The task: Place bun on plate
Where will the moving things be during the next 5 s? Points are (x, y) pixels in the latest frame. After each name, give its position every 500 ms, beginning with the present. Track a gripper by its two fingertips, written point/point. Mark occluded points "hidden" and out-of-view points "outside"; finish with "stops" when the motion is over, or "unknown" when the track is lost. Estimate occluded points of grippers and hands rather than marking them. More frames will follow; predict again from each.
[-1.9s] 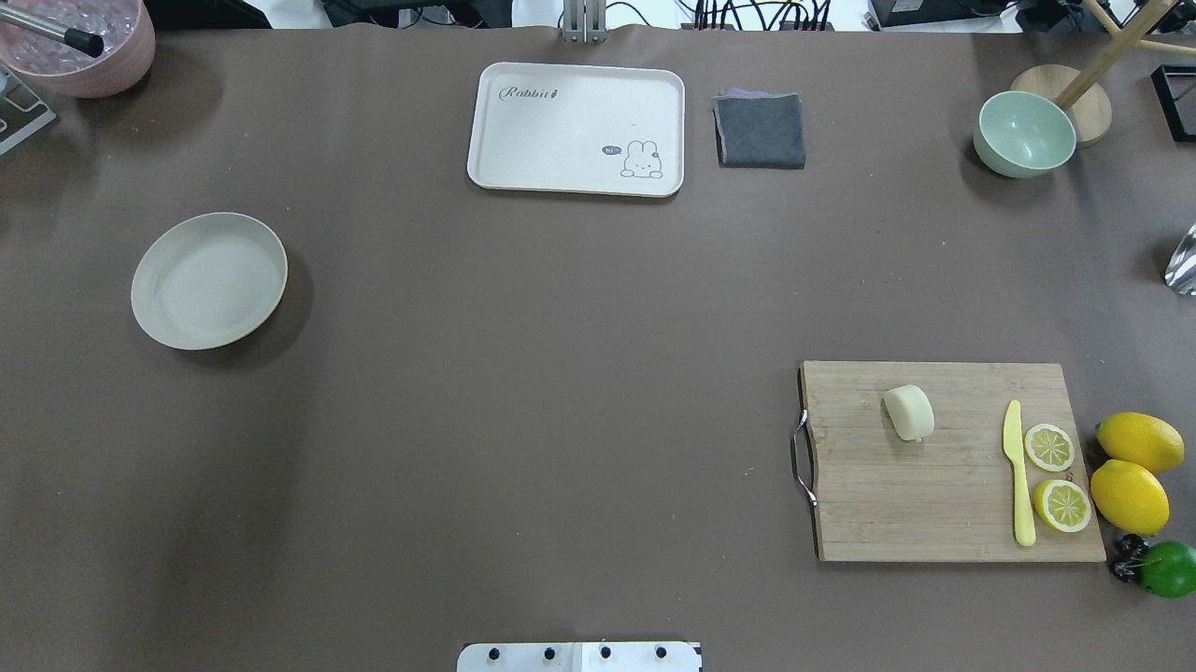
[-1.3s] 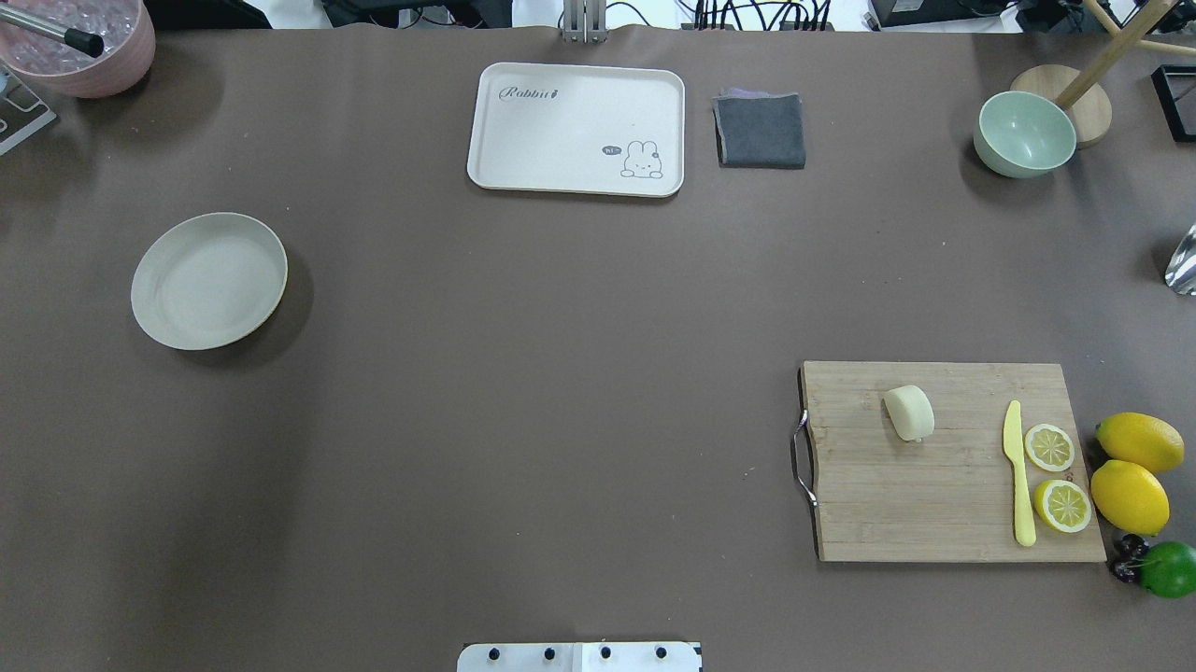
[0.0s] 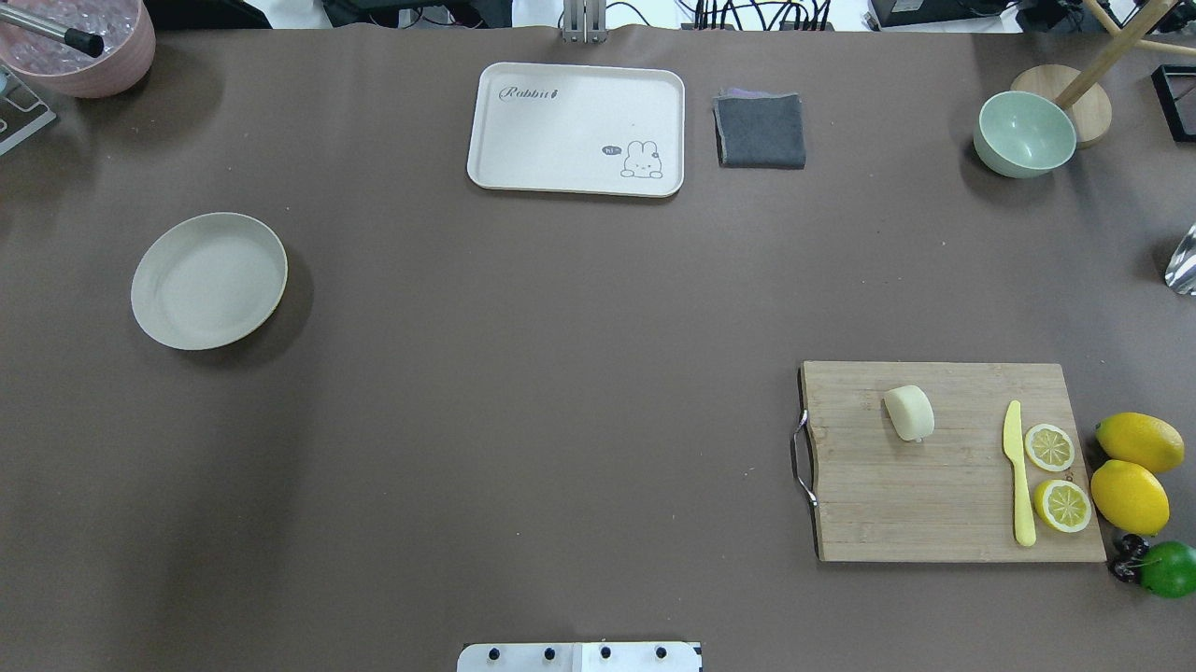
round cream plate: (209, 280) (209, 280) (209, 280) (209, 280) (209, 280) (209, 280) (214, 283) (256, 268) (373, 258) (502, 284) (579, 329)
robot's left gripper: outside outside outside outside (22, 264)/(87, 266) (101, 278)/(156, 281) (144, 280)/(152, 281) (172, 267)/(176, 267) (280, 258)/(283, 257) (441, 306)/(444, 305) (507, 348)/(510, 347)
robot's right gripper: outside outside outside outside outside outside outside outside (1131, 296)/outside (988, 344)/(1059, 331) (912, 394)/(981, 377)

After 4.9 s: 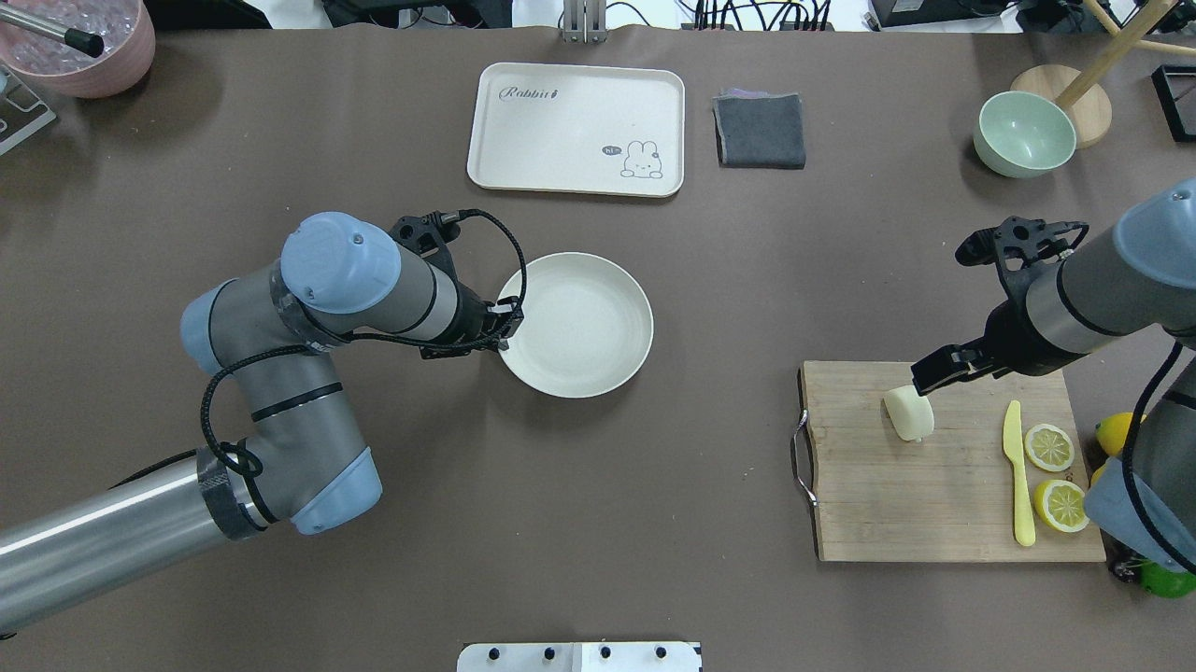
round cream plate: (574, 325) (594, 342) stops
small white bun: (908, 413) (908, 413) (908, 413) (909, 413) (899, 407) (866, 387) (788, 360) (665, 332) (598, 324) (592, 332) (592, 332)
robot's left gripper: (496, 342)/(499, 341) (519, 360)/(522, 358) (515, 366)/(530, 360) (488, 368)/(545, 347) (484, 365)/(546, 342) (481, 358)/(543, 334) (397, 309)/(459, 288) (258, 286)/(322, 277) (187, 281)/(252, 277) stops
robot's right gripper: (922, 385)/(991, 369) (893, 404)/(960, 386) (885, 410)/(948, 392) (892, 416)/(936, 403) (896, 419)/(921, 411) (875, 403)/(892, 398) (786, 359)/(805, 355) (639, 329)/(659, 327) (587, 329)/(606, 328) (587, 335)/(607, 335) (573, 337)/(626, 336)

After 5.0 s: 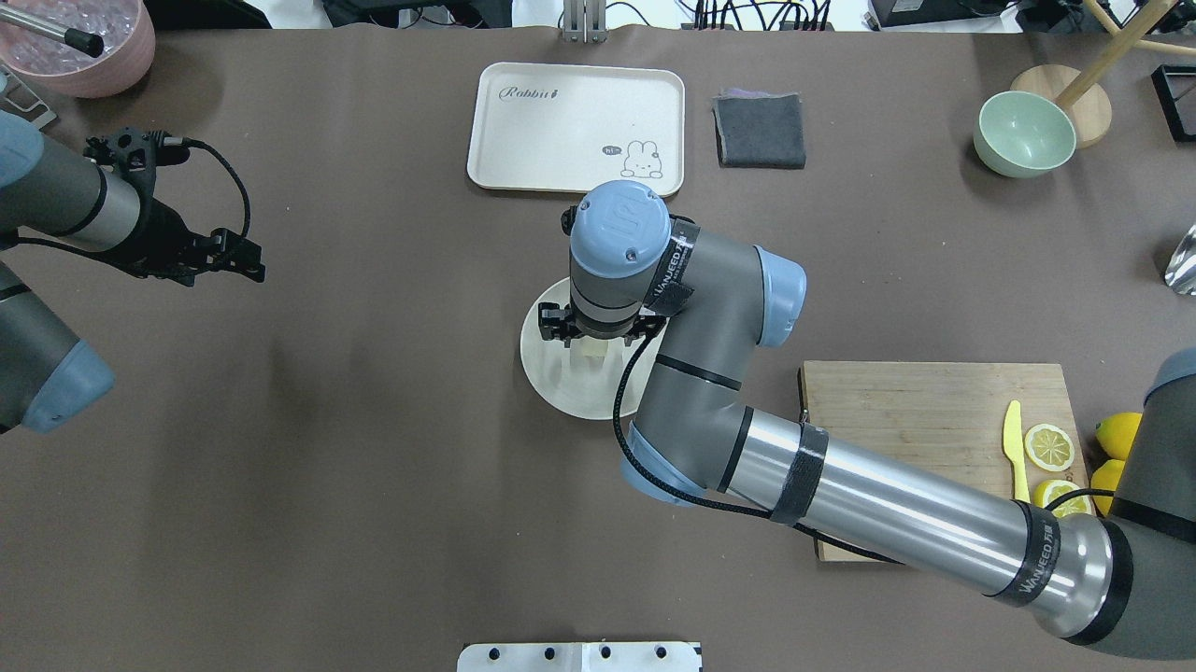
robot's left gripper: (193, 276)/(258, 274) (129, 249)/(195, 248) outside outside outside outside outside outside outside outside outside
robot's right gripper: (573, 337)/(626, 336) (667, 298)/(738, 298) (949, 248)/(1020, 230) (1192, 250)/outside outside outside outside outside outside outside outside

